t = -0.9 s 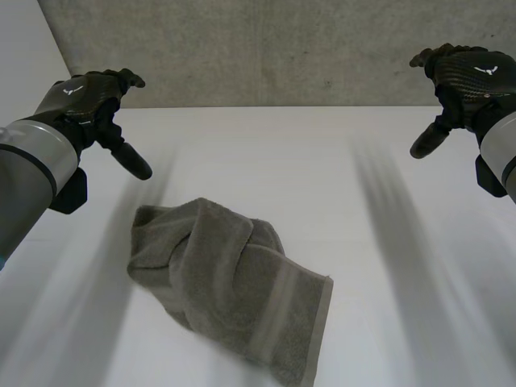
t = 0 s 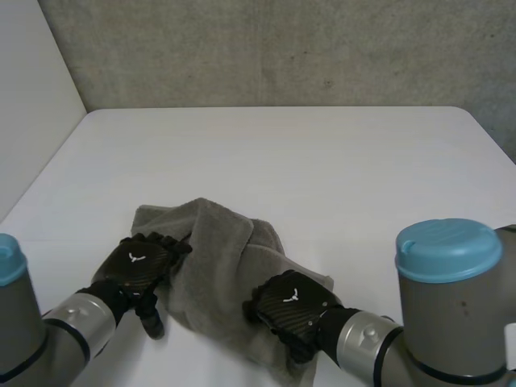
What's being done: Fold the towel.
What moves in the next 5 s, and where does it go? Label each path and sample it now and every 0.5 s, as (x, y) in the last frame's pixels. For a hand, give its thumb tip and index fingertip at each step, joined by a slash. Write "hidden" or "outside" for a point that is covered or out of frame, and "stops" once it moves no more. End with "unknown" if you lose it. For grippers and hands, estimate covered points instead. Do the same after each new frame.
gray towel: (234, 281) (256, 251) (292, 243) (322, 231) (309, 241) (303, 248) (305, 247) (317, 246) (317, 228) (305, 216) (294, 225)
left hand: (157, 335)/(189, 248) (185, 311)/(214, 241) (202, 280)/(231, 231) (205, 264)/(231, 223) (223, 318)/(260, 268) (234, 348)/(274, 295) (231, 333)/(265, 286) (207, 268)/(222, 233) (162, 218)/(166, 191) (134, 207)/(139, 181) (138, 211)/(143, 183)
right hand: (295, 359)/(249, 316) (360, 227)/(352, 205) (424, 209)/(418, 185) (443, 167)/(428, 144) (431, 224)/(404, 172) (436, 270)/(395, 199) (446, 305)/(392, 238) (434, 310)/(380, 259) (423, 251)/(389, 217) (419, 212)/(401, 175) (427, 247)/(401, 188)

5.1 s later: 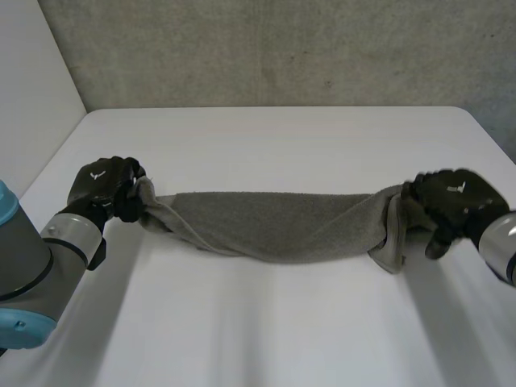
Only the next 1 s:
gray towel: (292, 226) (305, 224) (301, 223)
right hand: (431, 255)/(404, 193) (403, 286)/(369, 246) (391, 262)/(366, 241)

